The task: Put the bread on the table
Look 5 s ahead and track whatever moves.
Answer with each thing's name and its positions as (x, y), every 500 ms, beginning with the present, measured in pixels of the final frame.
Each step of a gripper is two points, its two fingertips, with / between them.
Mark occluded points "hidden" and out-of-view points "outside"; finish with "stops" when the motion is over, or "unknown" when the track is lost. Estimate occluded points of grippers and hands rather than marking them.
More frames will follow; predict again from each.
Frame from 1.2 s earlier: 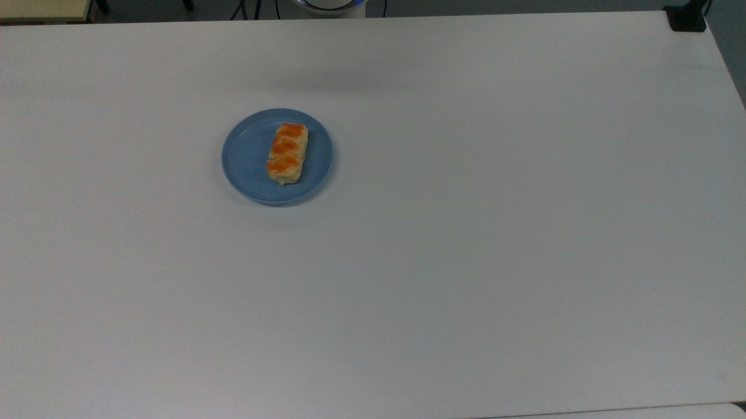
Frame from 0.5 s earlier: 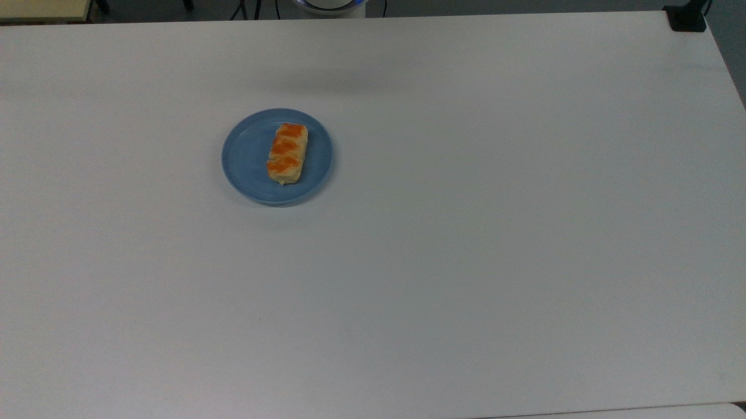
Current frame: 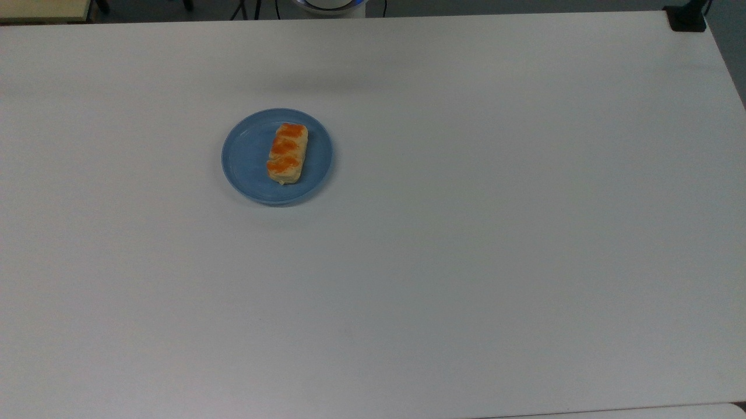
toasted bread roll: (288, 154) (288, 154) (288, 154) (288, 154) (286, 153) (305, 141) (400, 145) (441, 165) (442, 173) stops
gripper: outside (183, 53)/(245, 49) (242, 115)/(294, 121) (252, 133)/(300, 142) (263, 146)/(295, 152) (291, 133)/(306, 135) (402, 127)/(419, 128) (437, 162)/(454, 162) (421, 164)/(468, 164) (379, 126)/(435, 131) (249, 25)/(312, 38)

